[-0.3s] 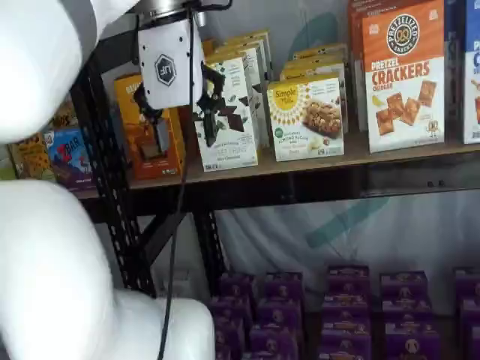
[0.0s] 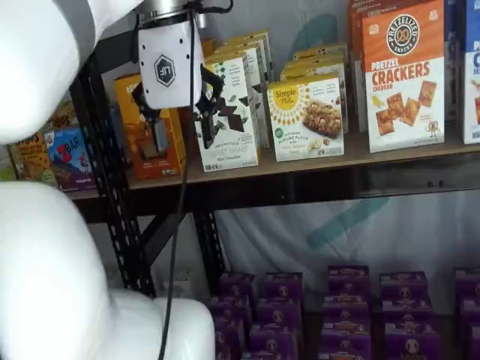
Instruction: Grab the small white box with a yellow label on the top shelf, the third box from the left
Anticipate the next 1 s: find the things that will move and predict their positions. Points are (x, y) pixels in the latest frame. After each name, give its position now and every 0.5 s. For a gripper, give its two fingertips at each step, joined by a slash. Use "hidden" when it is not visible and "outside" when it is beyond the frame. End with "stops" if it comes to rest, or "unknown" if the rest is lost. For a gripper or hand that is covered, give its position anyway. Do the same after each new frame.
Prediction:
gripper: (163, 147)/(207, 145) (185, 145)/(227, 137) (202, 141)/(244, 132)

